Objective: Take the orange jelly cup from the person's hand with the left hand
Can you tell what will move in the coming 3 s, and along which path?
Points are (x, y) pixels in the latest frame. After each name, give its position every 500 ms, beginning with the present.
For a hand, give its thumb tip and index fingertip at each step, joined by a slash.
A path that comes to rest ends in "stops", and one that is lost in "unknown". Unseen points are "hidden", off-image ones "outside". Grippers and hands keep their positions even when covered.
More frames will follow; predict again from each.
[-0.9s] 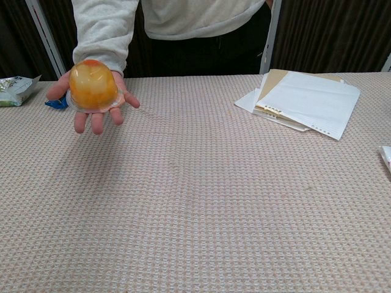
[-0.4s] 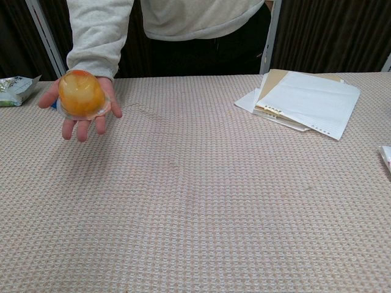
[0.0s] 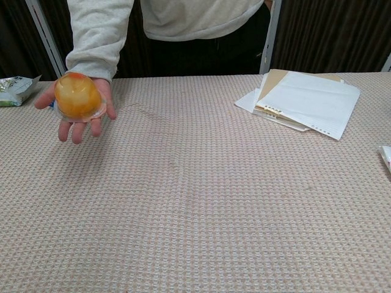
orange jelly cup: (79, 98) (76, 96) (71, 90) (66, 84) (53, 66) (20, 114) (1, 169)
left robot hand: outside outside (46, 100)/(79, 56) (62, 103)/(87, 72) (51, 89)/(75, 50) (18, 136)/(39, 95) (0, 186)/(16, 152)
person's hand: (36, 107)/(62, 140) (32, 106)/(59, 139) (27, 101)/(52, 135) (24, 99)/(50, 132) (27, 97)/(53, 125) stops

